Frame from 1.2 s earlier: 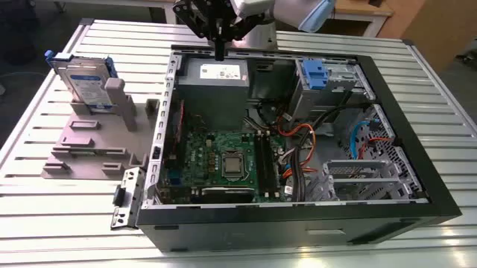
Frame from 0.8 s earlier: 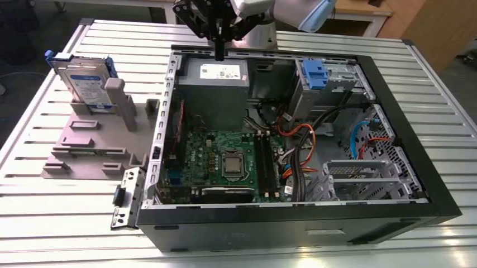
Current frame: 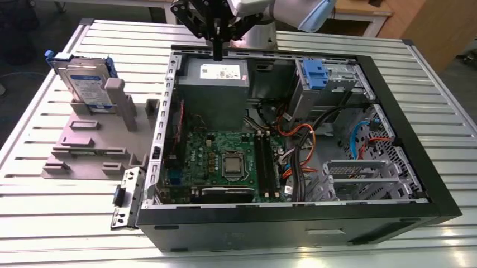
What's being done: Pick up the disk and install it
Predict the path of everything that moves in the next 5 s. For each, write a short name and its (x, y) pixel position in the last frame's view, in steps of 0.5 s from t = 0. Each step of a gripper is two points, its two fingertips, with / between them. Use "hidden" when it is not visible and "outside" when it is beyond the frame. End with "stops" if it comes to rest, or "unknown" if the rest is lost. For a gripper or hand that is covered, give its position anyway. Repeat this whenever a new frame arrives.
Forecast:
gripper: (219, 58)/(219, 58) (217, 58)/(217, 58) (216, 58)/(215, 58) (215, 58)/(215, 58) (214, 58)/(214, 58) (213, 58)/(213, 58) (212, 58)/(212, 58) stops

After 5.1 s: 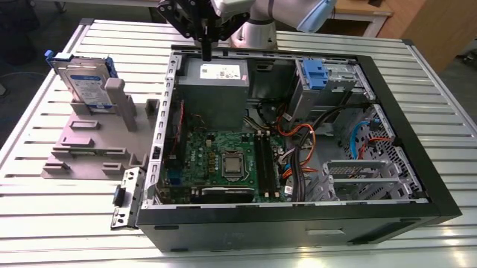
gripper: (209, 58)/(208, 58) (208, 58)/(208, 58) (207, 58)/(207, 58) (206, 58)/(206, 58) (205, 58)/(205, 57) (204, 58)/(204, 57) (203, 57)/(203, 57) (202, 57)/(202, 57) stops

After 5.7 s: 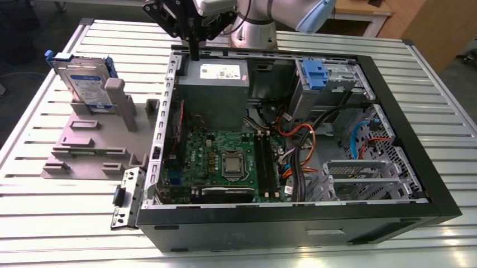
gripper: (197, 57)/(197, 57) (196, 57)/(196, 57) (195, 57)/(194, 57) (191, 57)/(190, 57) (190, 57)/(189, 57) (189, 57)/(189, 57) (187, 57)/(187, 57) (186, 57)/(186, 57) (185, 57)/(185, 57) stops

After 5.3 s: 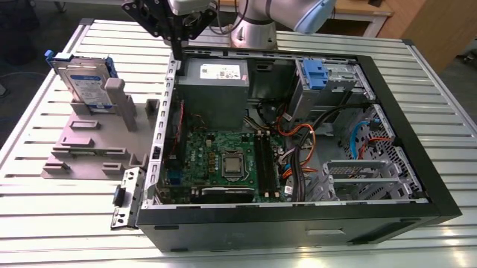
gripper: (181, 57)/(181, 57) (180, 57)/(179, 57) (178, 57)/(178, 57) (177, 57)/(176, 57) (175, 57)/(175, 57) (174, 57)/(173, 57) (172, 57)/(172, 57) (171, 57)/(170, 57) (169, 57)/(169, 57) stops

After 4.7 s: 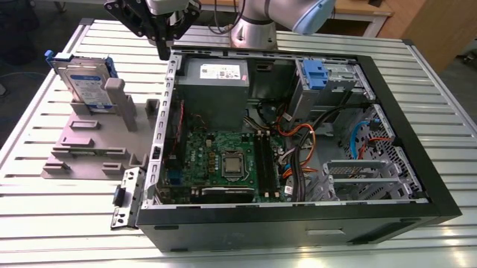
gripper: (167, 57)/(167, 57) (166, 57)/(165, 57) (164, 57)/(164, 57) (162, 57)/(162, 57) (161, 57)/(161, 57) (159, 57)/(159, 57) (158, 57)/(158, 57) (156, 57)/(156, 57) (155, 57)/(155, 57) stops

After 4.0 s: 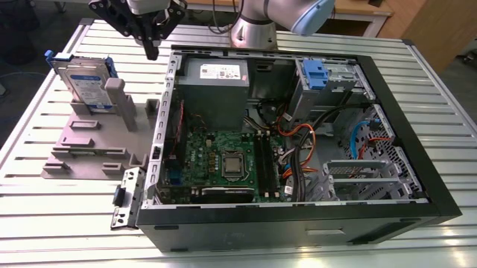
gripper: (155, 57)/(155, 57) (153, 57)/(153, 57) (152, 57)/(152, 57) (150, 57)/(150, 57) (149, 57)/(149, 56) (149, 55)/(148, 55) (147, 54)/(147, 54) (145, 53)/(145, 53) (143, 53)/(143, 53) (141, 52)/(141, 52) (139, 51)/(139, 51)

